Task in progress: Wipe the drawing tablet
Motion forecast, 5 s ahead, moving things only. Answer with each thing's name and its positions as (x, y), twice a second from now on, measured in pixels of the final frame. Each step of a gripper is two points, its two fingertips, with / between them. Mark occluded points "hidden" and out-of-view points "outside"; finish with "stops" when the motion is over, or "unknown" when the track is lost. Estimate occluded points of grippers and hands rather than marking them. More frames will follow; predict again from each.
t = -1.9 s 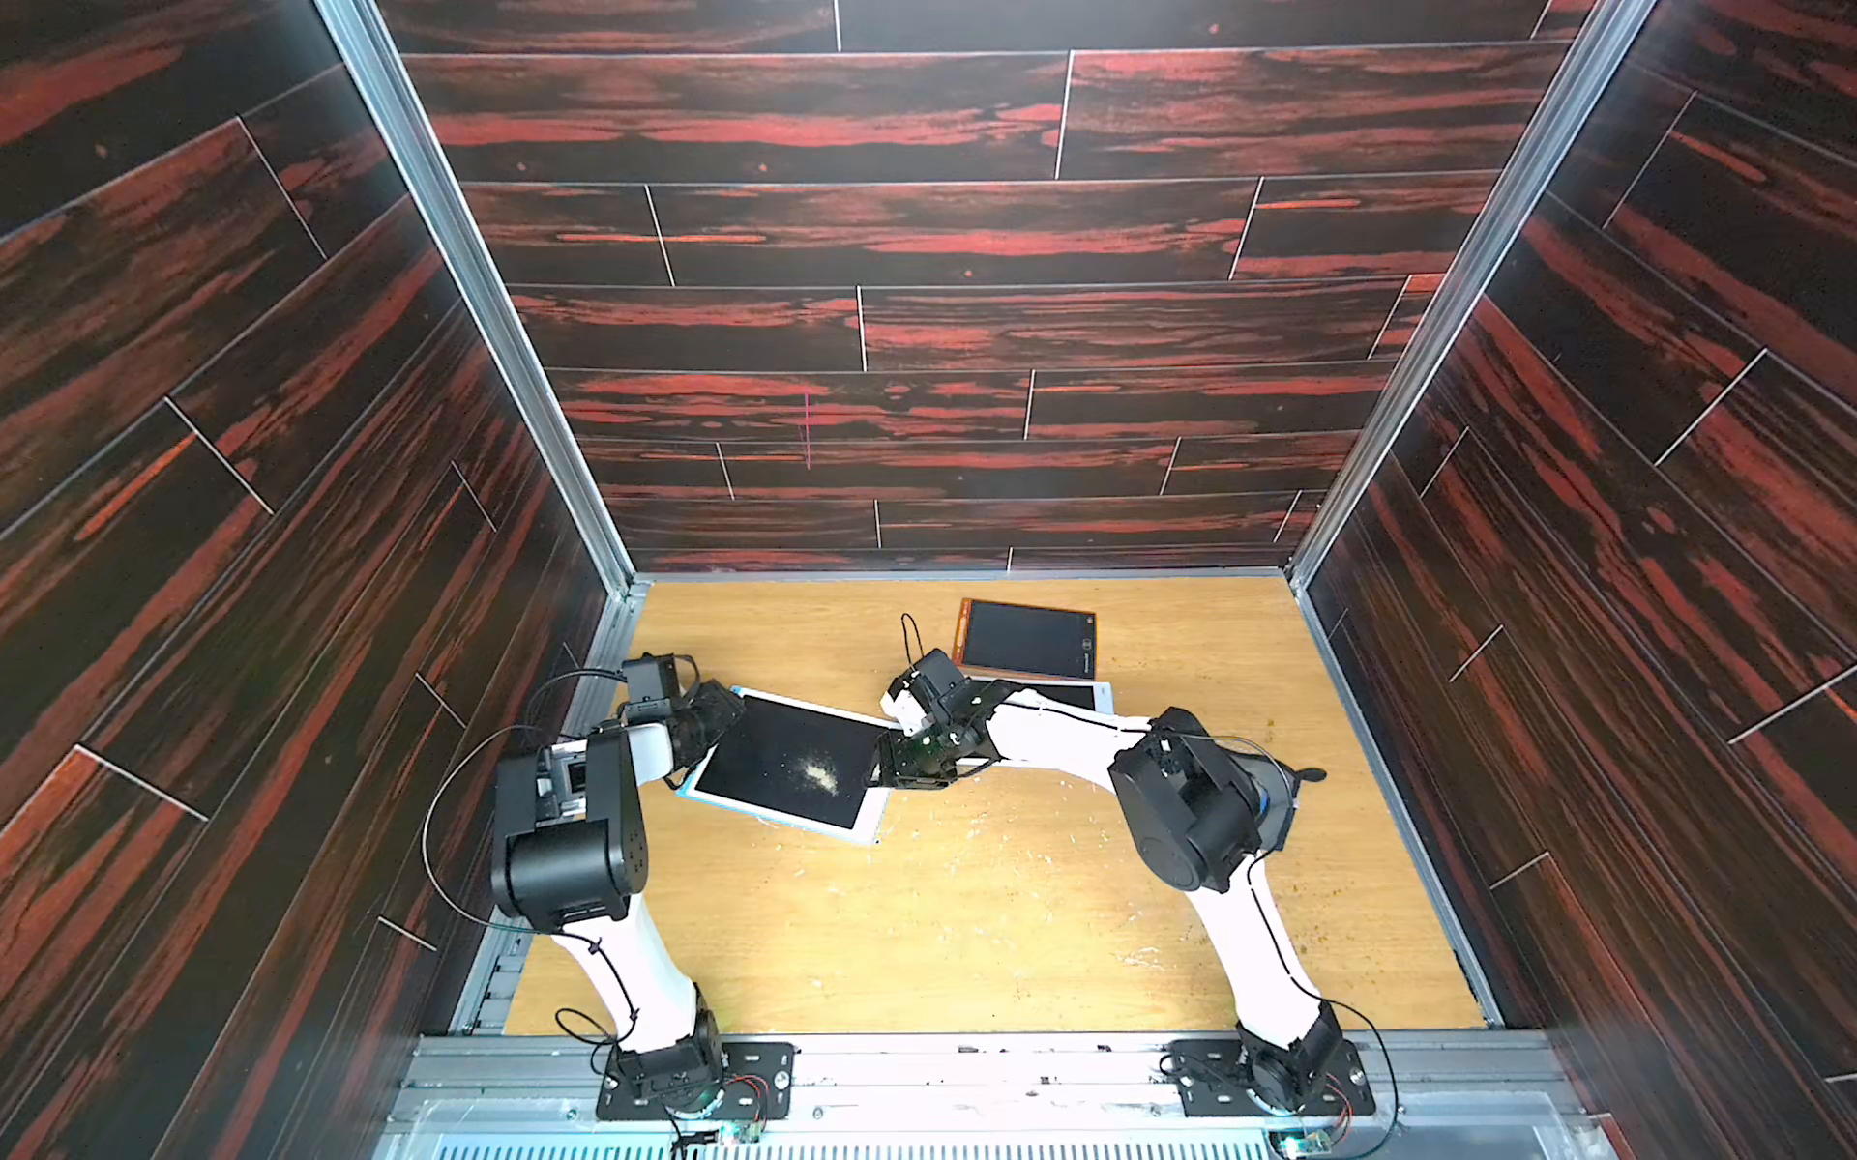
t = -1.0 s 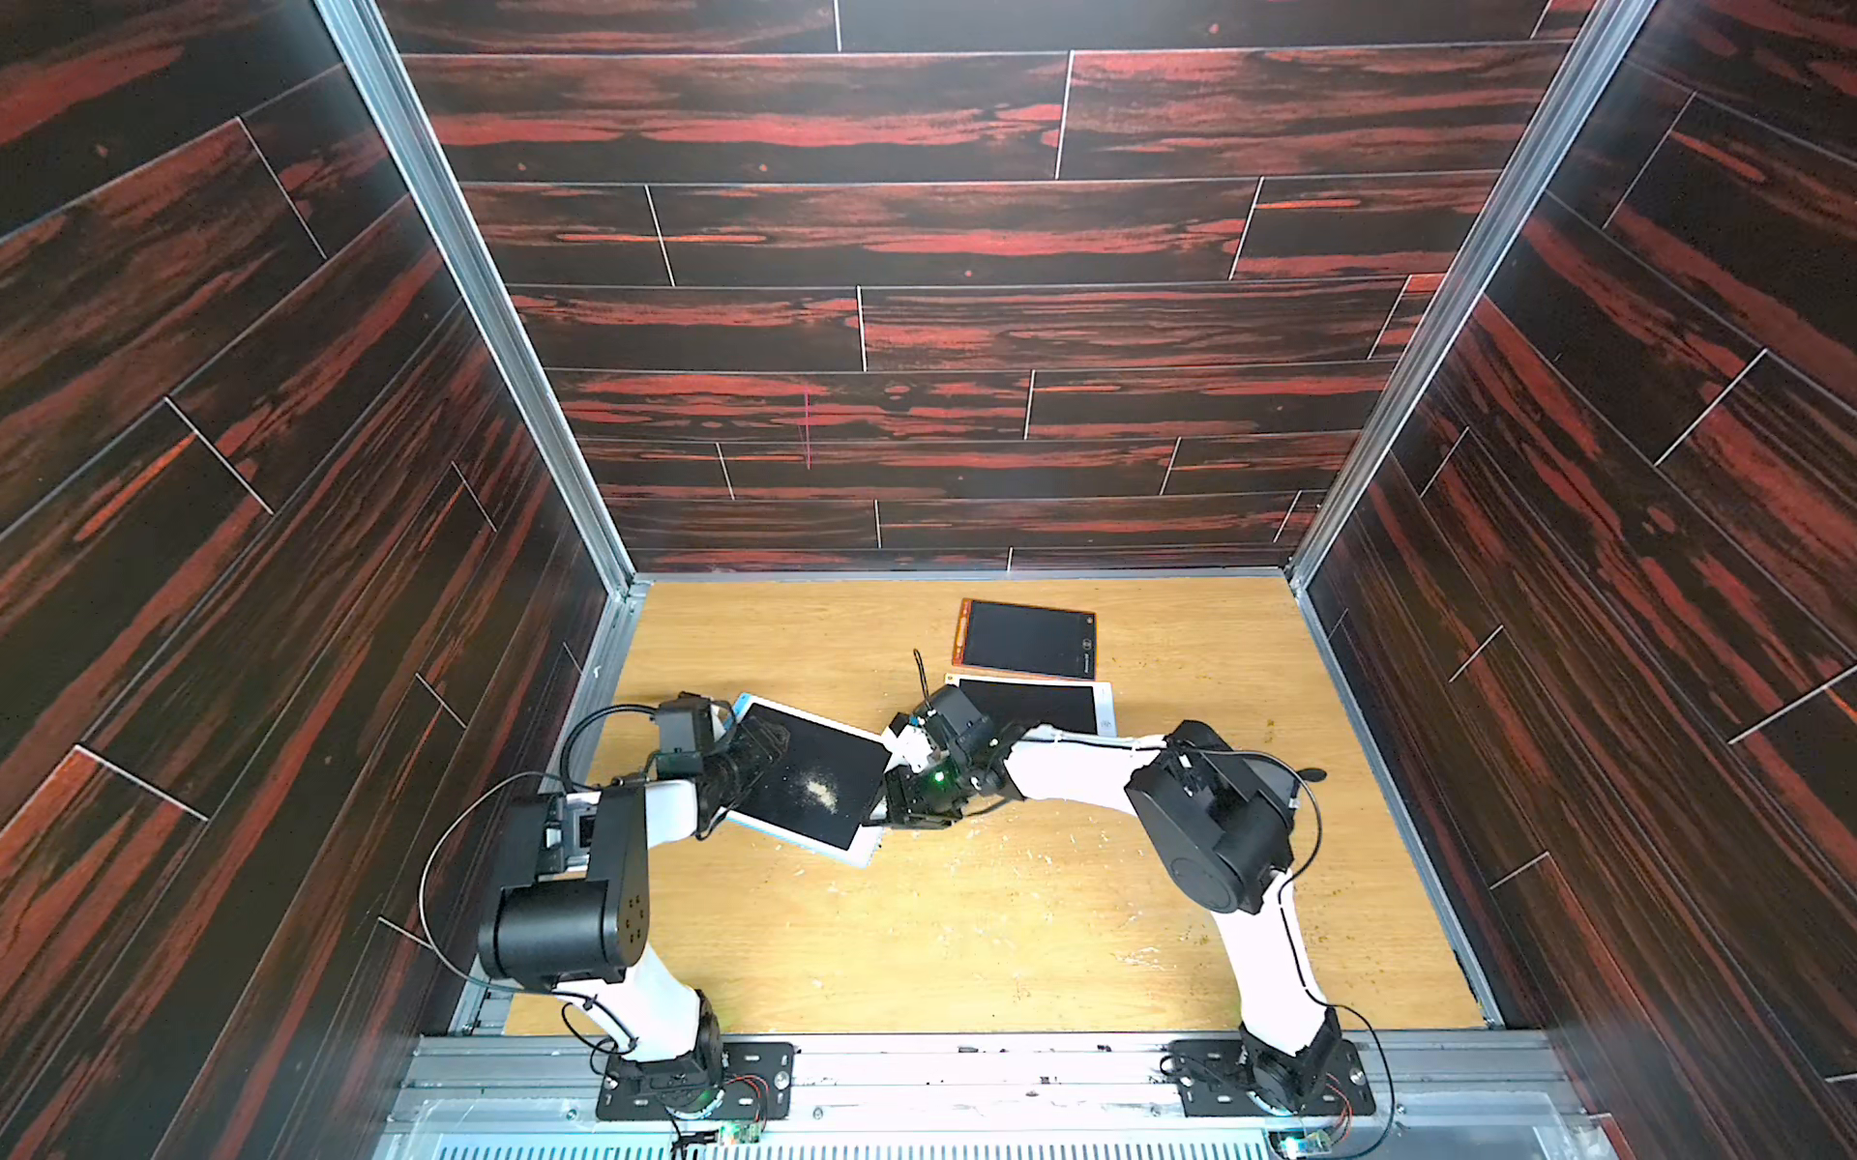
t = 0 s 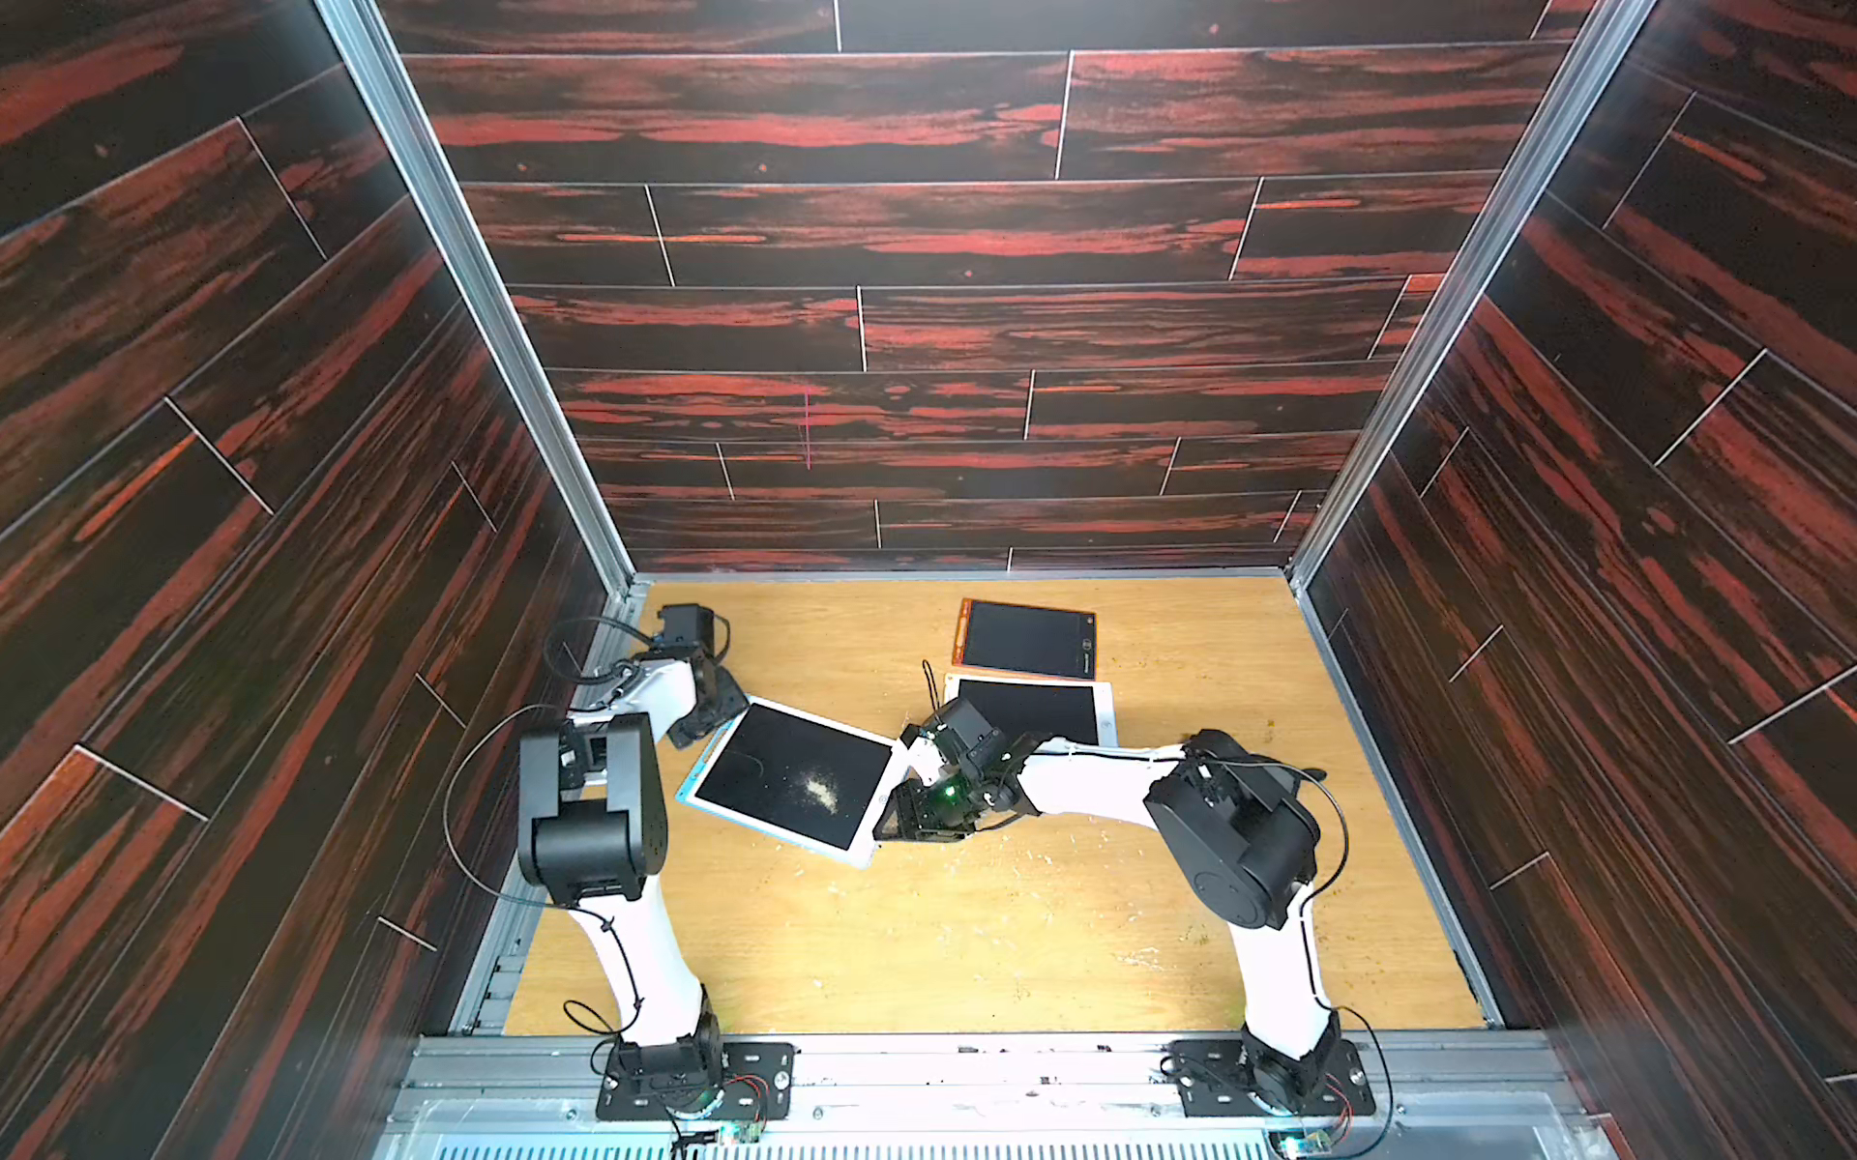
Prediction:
white drawing tablet with blue edge: (792, 777) (792, 777) (830, 786) (853, 802) (873, 833) (932, 840) (955, 848) (977, 842) stops
dark grey cloth: (1227, 795) (1227, 795) (1227, 795) (1227, 795) (1227, 795) (1227, 795) (1227, 795) (1222, 795) (1190, 799) (1143, 806) (1103, 829)
robot's left gripper: (690, 728)/(729, 705) (700, 754)/(736, 728) (749, 759)/(782, 733) (748, 767)/(781, 740) (784, 790)/(816, 764) (831, 841)/(864, 817) (848, 870)/(882, 847) (882, 855)/(912, 835) (884, 819)/(915, 808) (1056, 801)/(1091, 802) (1075, 810)/(1110, 807)
robot's right gripper: (875, 834)/(903, 835) (878, 830)/(904, 833) (932, 817)/(956, 824) (912, 835)/(936, 844) (932, 887)/(957, 895) (1033, 826)/(1063, 838) (1196, 754)/(1239, 787) (1215, 784)/(1264, 818) (1221, 796)/(1223, 798) (1145, 795)/(1148, 796) (1090, 813)/(1091, 814)

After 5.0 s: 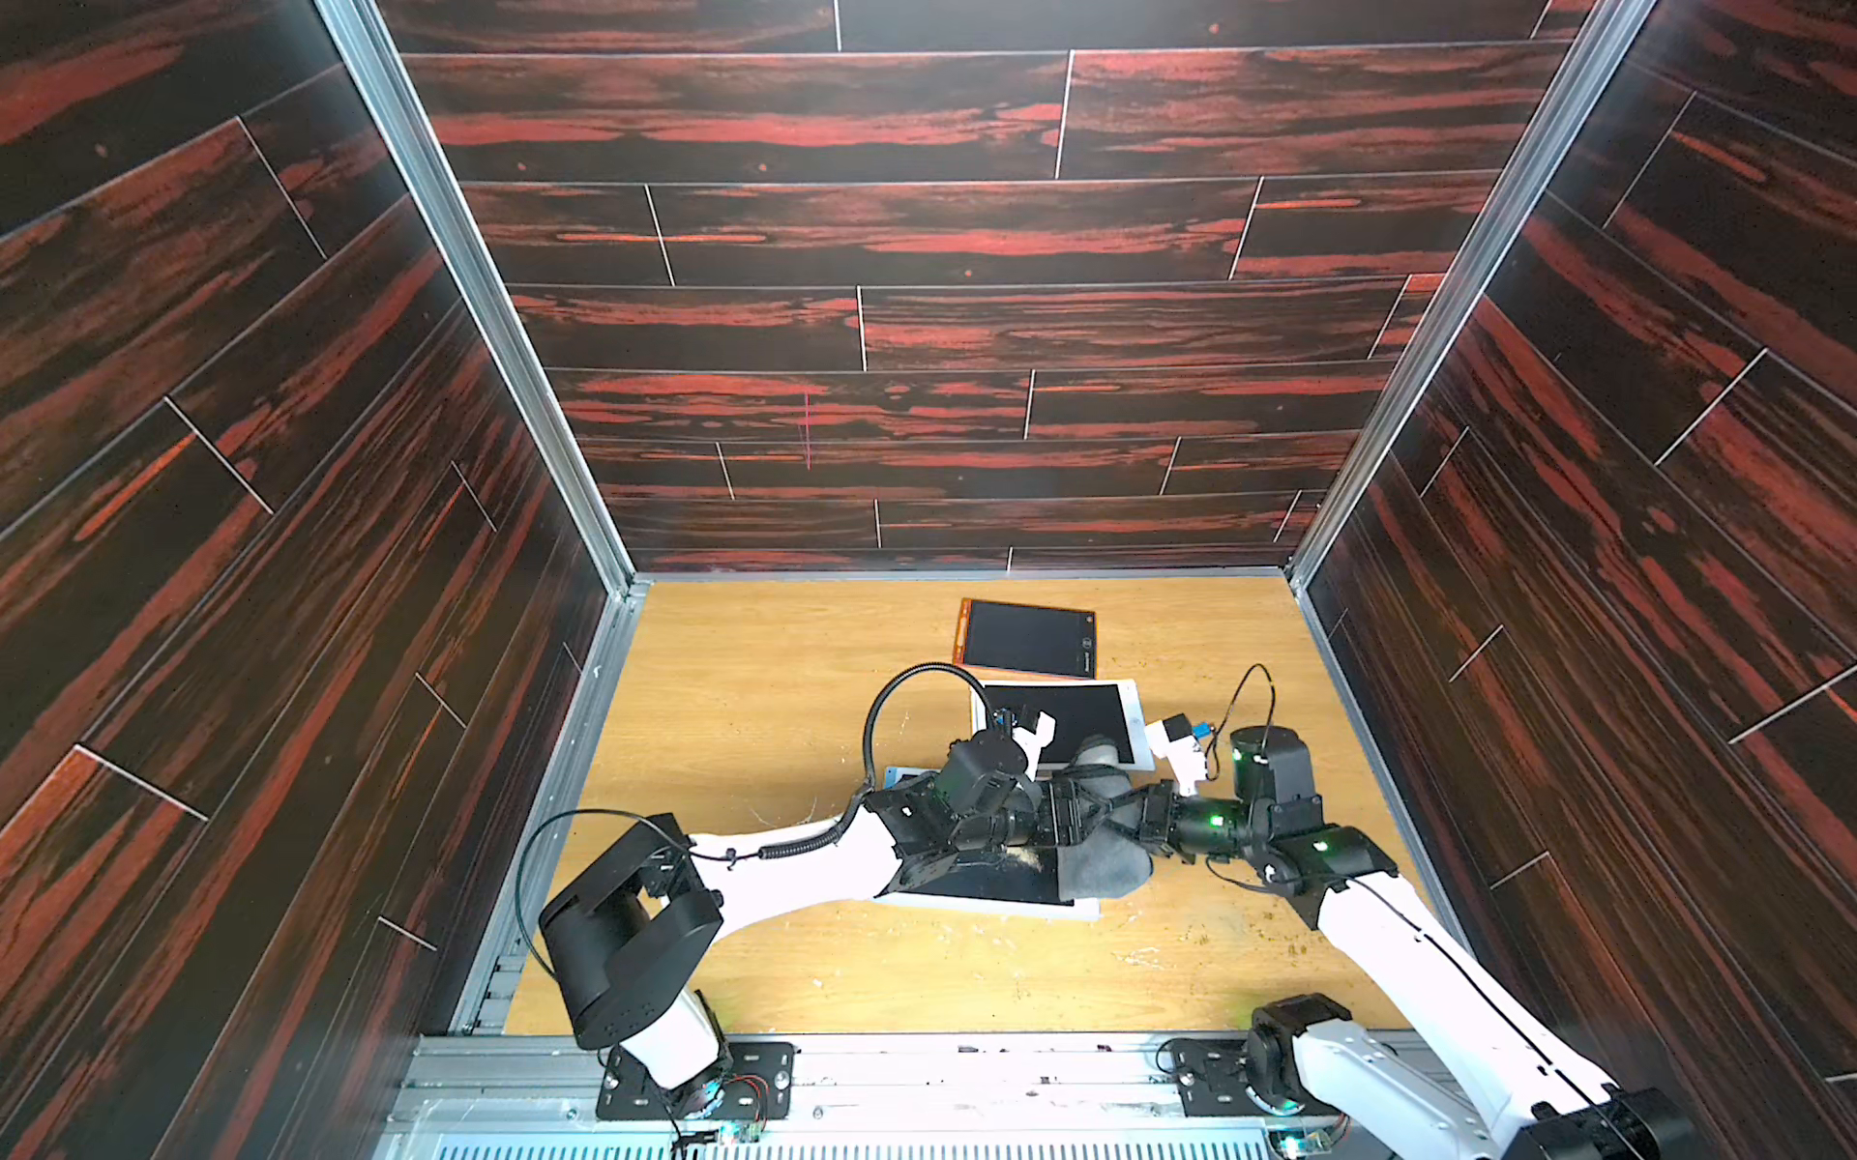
dark grey cloth: (1103, 829) (1085, 829) (1074, 825) (1062, 821) (1059, 768) (1077, 742) (1085, 733) (1085, 731) (1084, 715) (1059, 756) (1008, 820)
robot's left gripper: (1075, 810)/(1110, 807) (1078, 806)/(1104, 804) (1075, 793)/(1076, 793) (1061, 783)/(1062, 783) (1047, 738)/(1047, 737) (1058, 712)/(1058, 712) (1073, 703)/(1072, 702) (1066, 703)/(1066, 702) (1049, 709)/(1048, 706) (921, 756)/(950, 748) (868, 857)/(897, 855)
robot's right gripper: (1090, 813)/(1091, 814) (1065, 812)/(1065, 814) (1051, 826)/(1050, 840) (1055, 818)/(1064, 829) (1065, 818)/(1067, 820) (1076, 791)/(1053, 788) (1073, 787)/(1039, 784) (1068, 777)/(1043, 775) (1057, 780)/(1056, 779) (1051, 765)/(1054, 765) (970, 850)/(973, 849)

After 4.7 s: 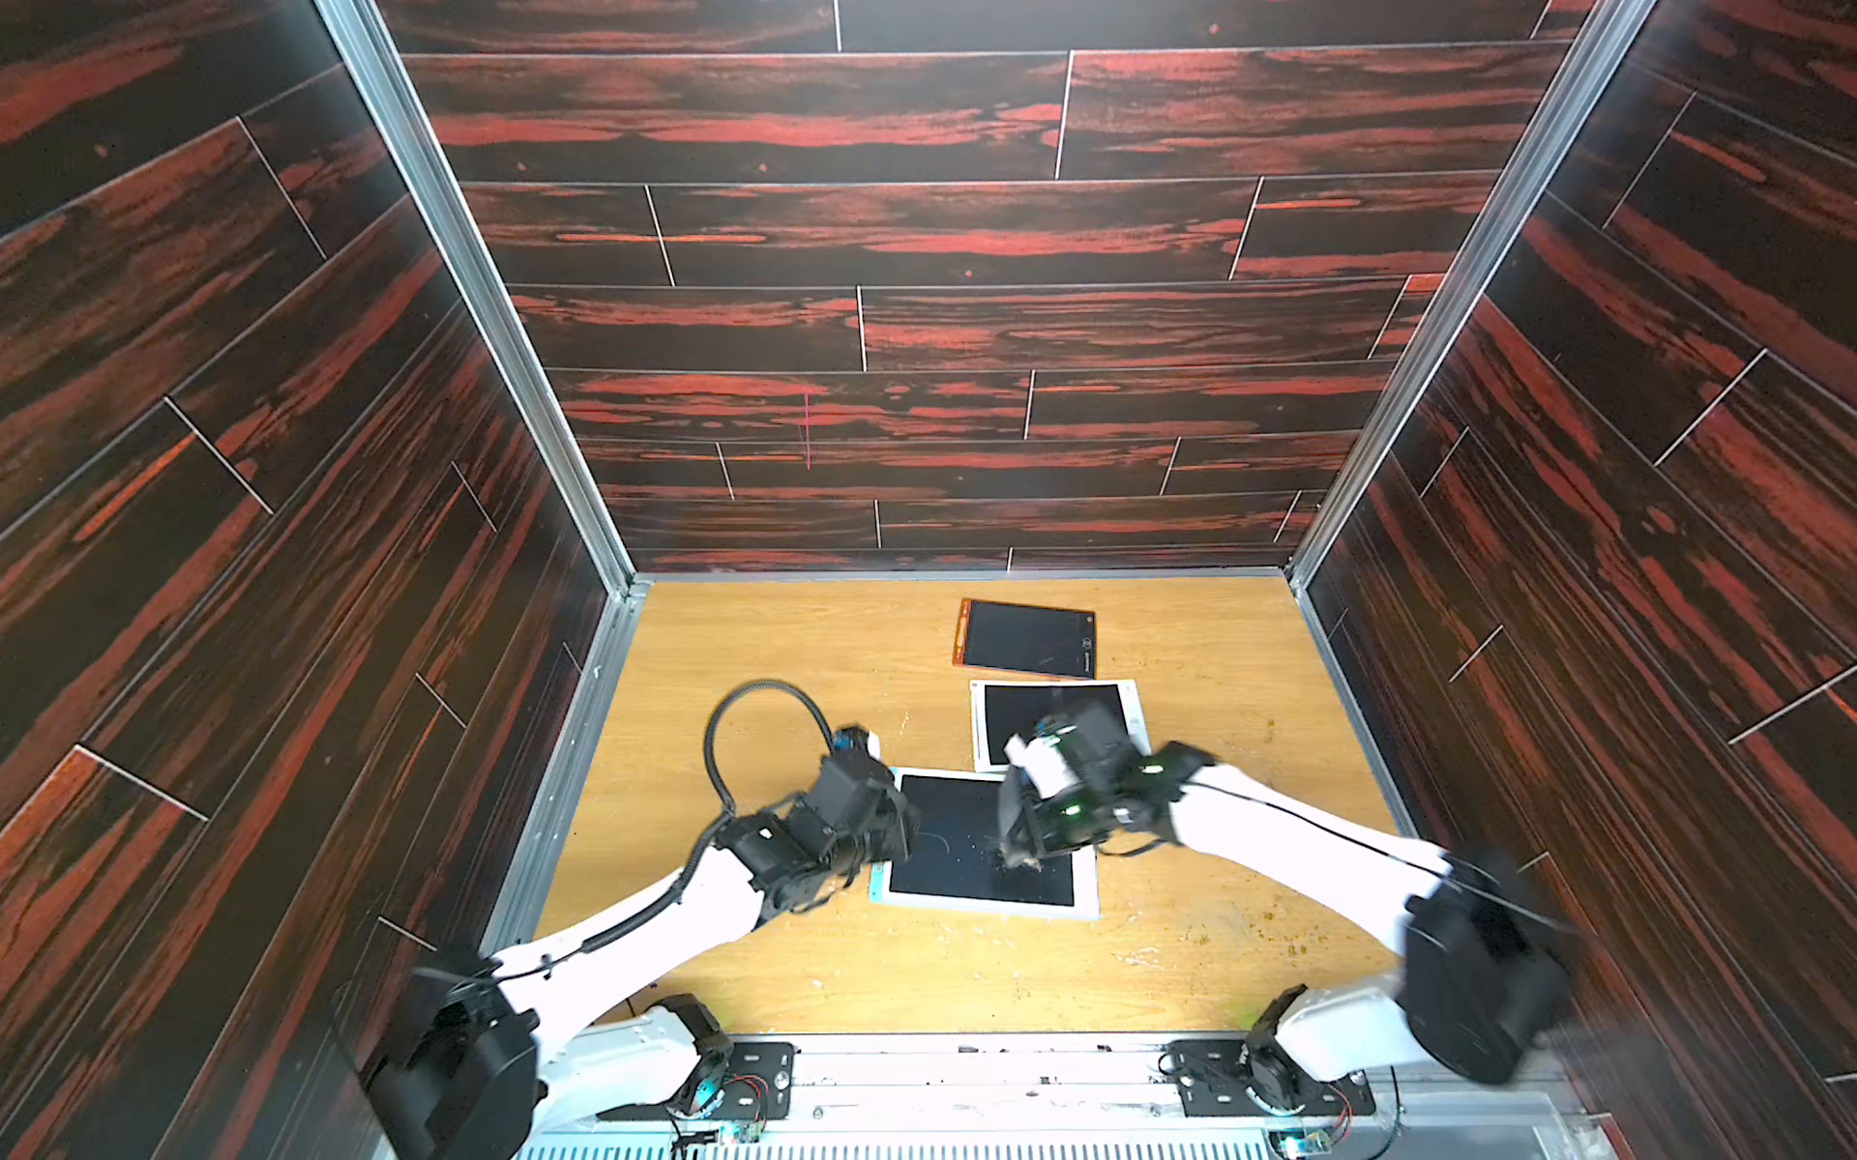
dark grey cloth: (1039, 806) (982, 833) (946, 849) (942, 853) (970, 855) (1016, 854) (1051, 853) (1074, 856) (1094, 861) (1109, 866) (1137, 872)
robot's left gripper: (888, 821)/(917, 817) (866, 861)/(896, 860) (857, 855)/(881, 856) (858, 845)/(881, 846) (859, 842)/(883, 843) (860, 840)/(883, 841) (860, 838)/(883, 839) (860, 838)/(883, 839) (865, 837)/(888, 838) (865, 835)/(890, 836) (843, 821)/(867, 824)
robot's right gripper: (1012, 838)/(1015, 837) (937, 854)/(940, 853) (920, 877)/(923, 876) (917, 883)/(920, 883) (958, 894)/(961, 894) (1013, 900)/(1015, 901) (1039, 901)/(1042, 903) (1063, 902)/(1066, 904) (1082, 901)/(1086, 903) (1098, 903)/(1102, 906) (1131, 908)/(1135, 910)

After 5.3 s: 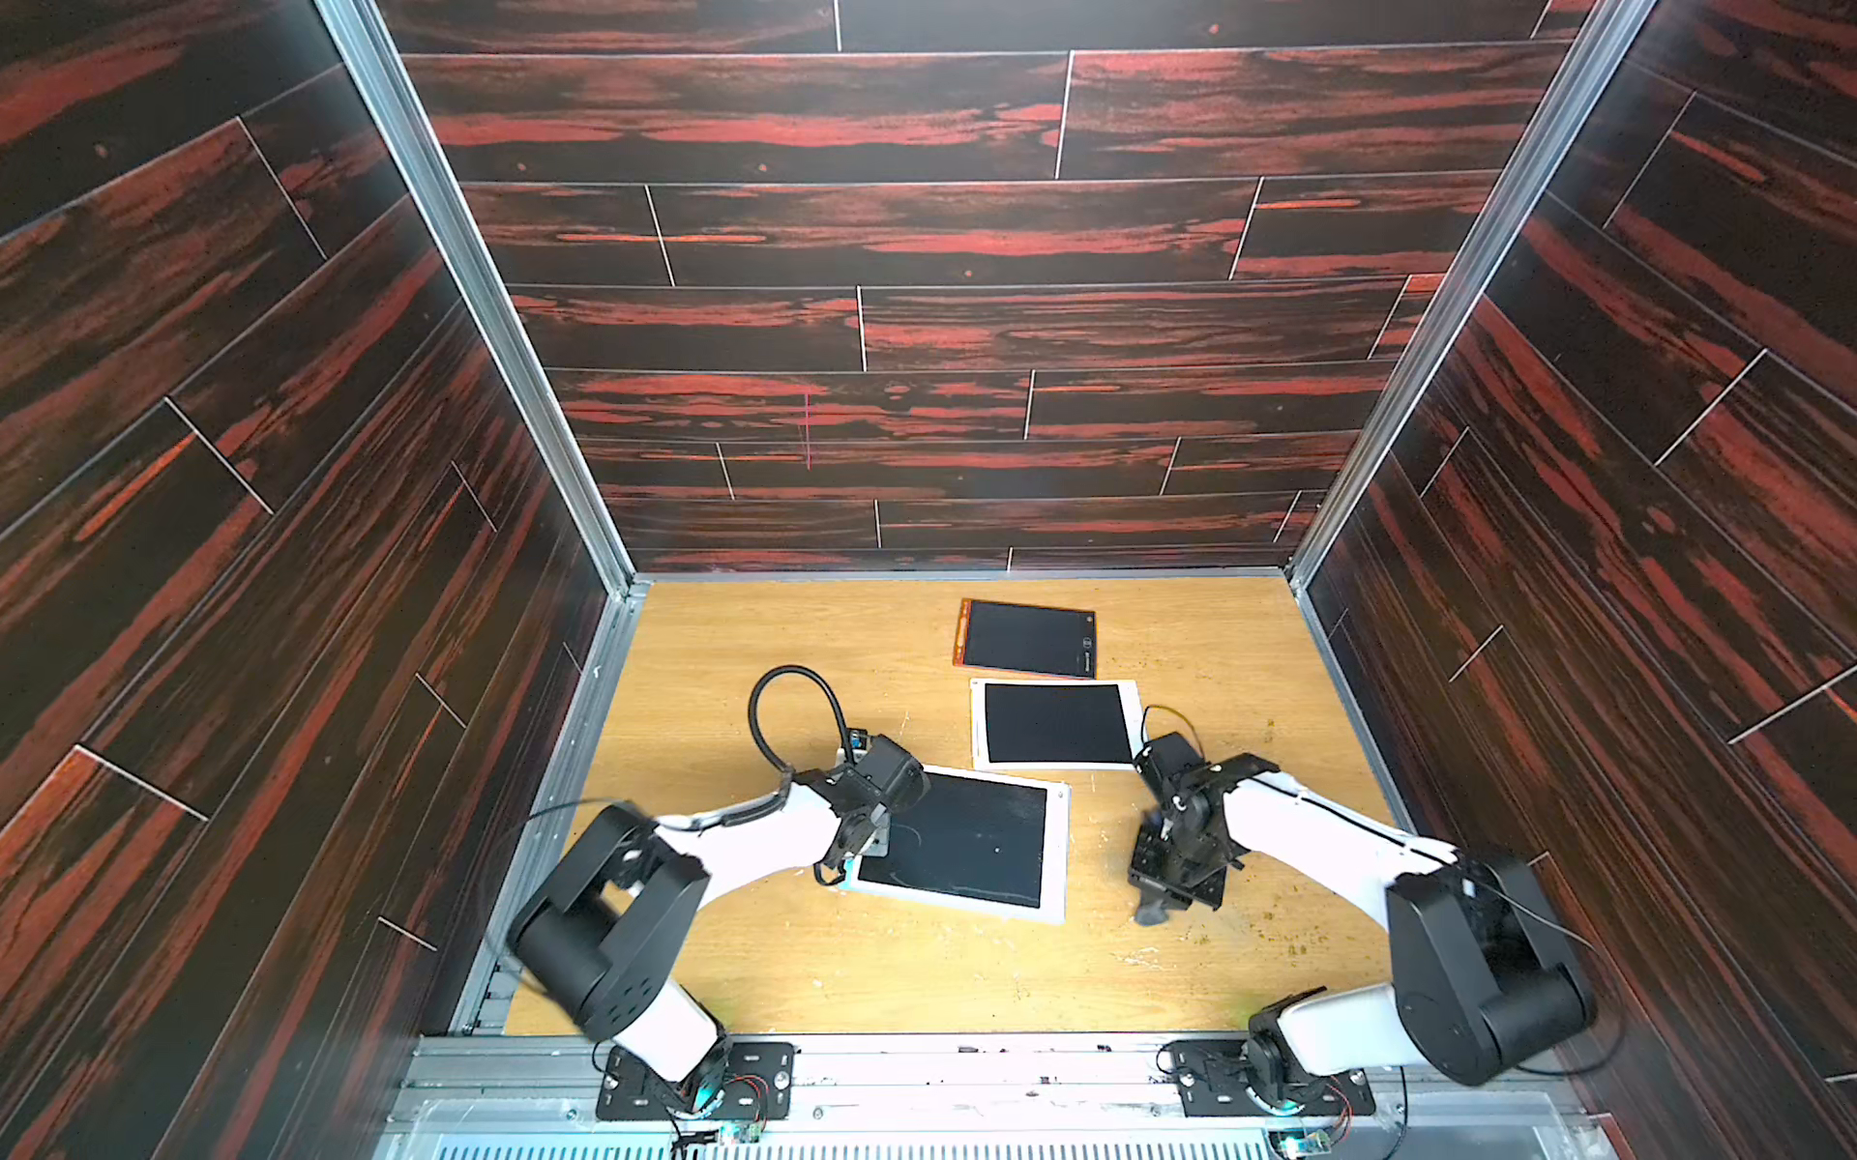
dark grey cloth: (1158, 876) (1201, 795) (1233, 768) (1222, 766) (1217, 757) (1212, 753) (1206, 753) (1176, 766) (999, 810) (919, 820) (920, 826)
robot's left gripper: (832, 823)/(857, 825) (857, 793)/(883, 793) (870, 799)/(896, 799) (875, 795)/(901, 795) (878, 797)/(904, 798) (878, 799)/(904, 800) (876, 800)/(902, 800) (861, 816)/(887, 816) (842, 847)/(867, 842) (815, 836)/(841, 831) (823, 824)/(848, 821)
robot's right gripper: (1149, 902)/(1153, 903) (1193, 811)/(1197, 813) (1195, 753)/(1253, 786) (1246, 735)/(1299, 783) (1215, 745)/(1263, 790) (1192, 716)/(1241, 757) (1192, 735)/(1231, 761) (1210, 736)/(1214, 739) (992, 792)/(996, 791) (915, 779)/(920, 778) (924, 795)/(928, 793)

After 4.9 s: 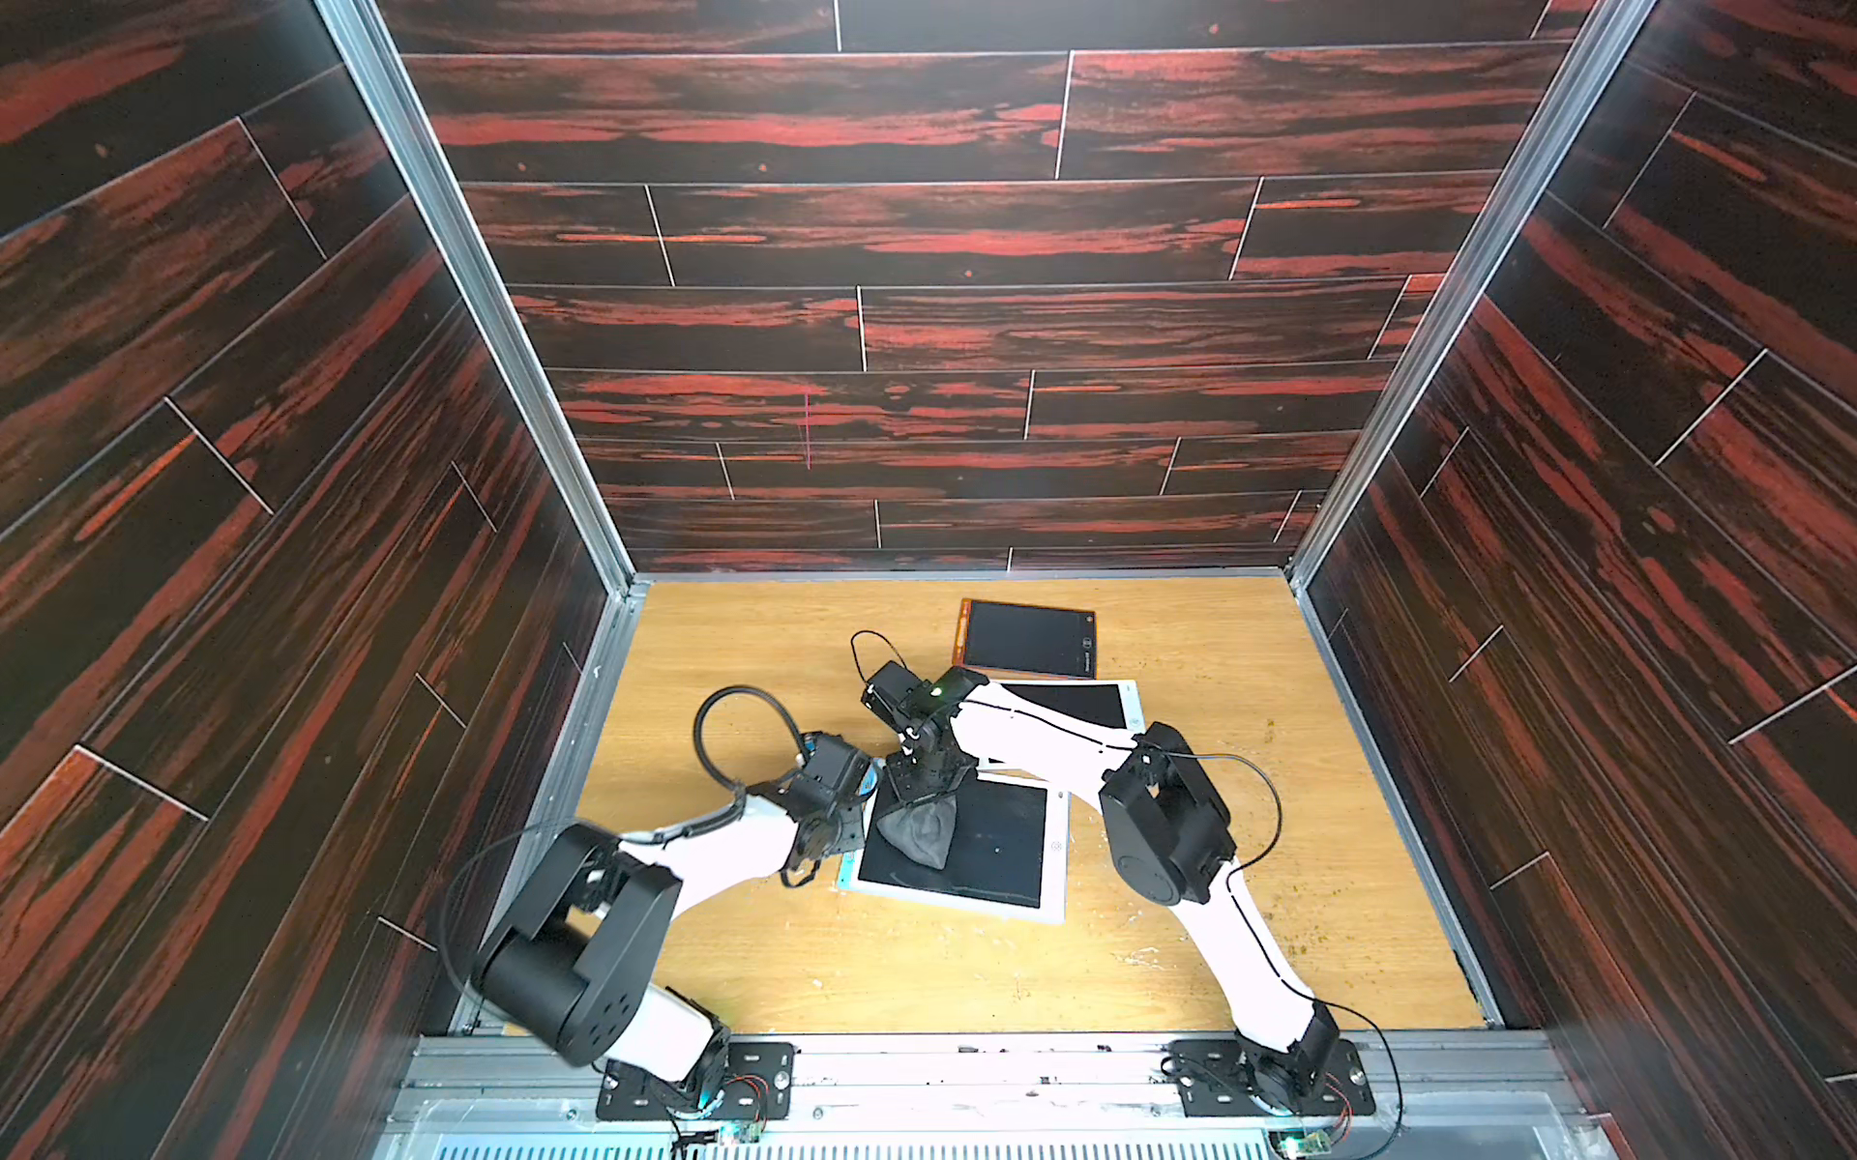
dark grey cloth: (920, 826) (920, 826) (923, 826) (1018, 844) (975, 841) (968, 846) (971, 853) (1039, 884) (1007, 841) (1132, 867) (1158, 792)
robot's left gripper: (819, 828)/(845, 825) (830, 822)/(855, 820) (833, 815)/(856, 814) (837, 806)/(858, 806) (837, 806)/(859, 805) (838, 805)/(860, 805) (838, 807)/(860, 805) (838, 807)/(860, 806) (838, 808)/(860, 806) (837, 809)/(860, 808) (845, 797)/(869, 794)
robot's right gripper: (924, 795)/(928, 793) (924, 796)/(928, 794) (926, 798)/(930, 797) (1040, 816)/(1044, 816) (971, 812)/(976, 811) (1038, 822)/(1043, 823) (947, 820)/(952, 820) (1051, 855)/(1055, 855) (1016, 807)/(1020, 807) (1141, 845)/(1146, 846) (1173, 775)/(1177, 777)

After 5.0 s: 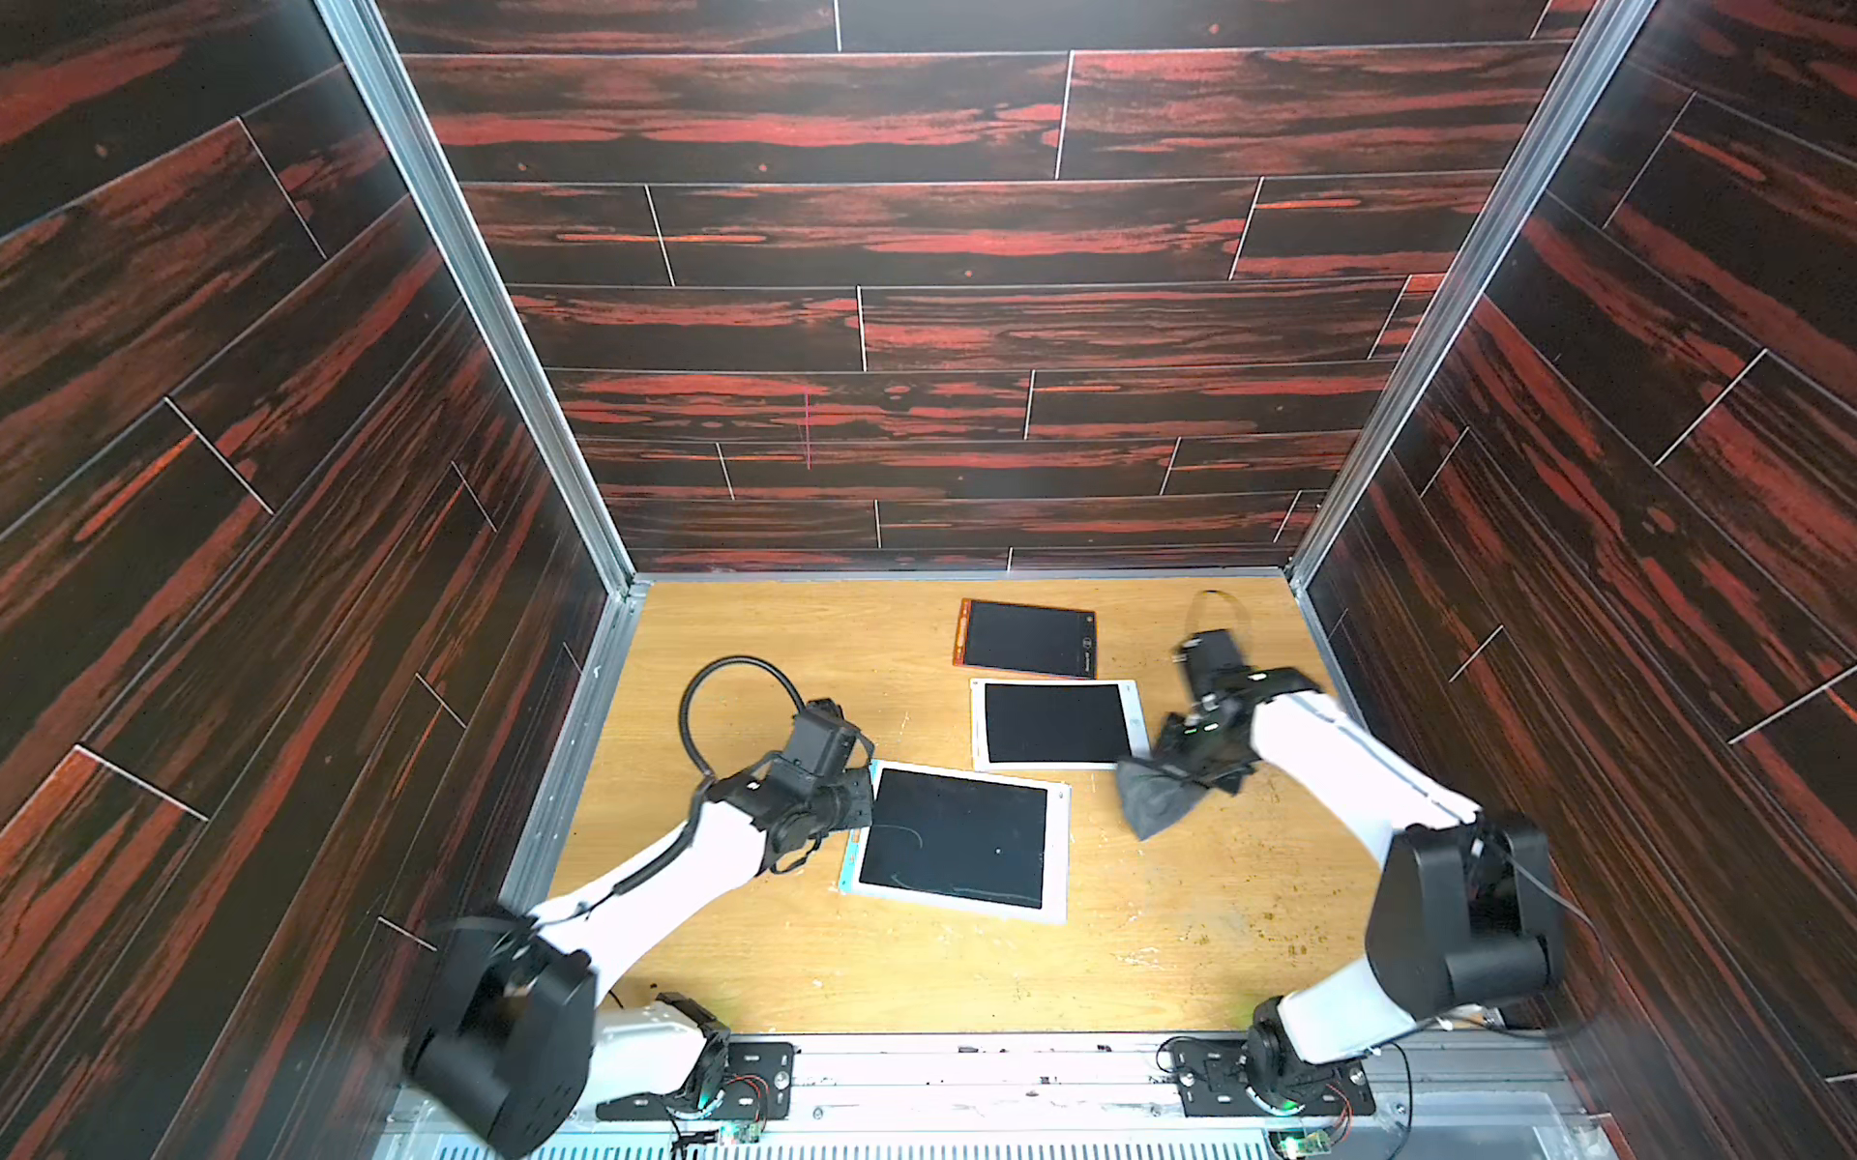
dark grey cloth: (1158, 792) (1198, 782) (1143, 800) (1117, 844) (1146, 849) (1259, 867) stops
robot's right gripper: (1173, 775)/(1177, 777) (1204, 737)/(1252, 779) (1099, 790)/(1100, 790) (1154, 794)/(1163, 796) (1122, 831)/(1127, 833) (1196, 803)/(1205, 807) (1061, 846)/(1061, 846) (1055, 848)/(1056, 847) (1054, 847)/(1055, 847) (1051, 831)/(1083, 835) (1031, 879)/(1062, 892)

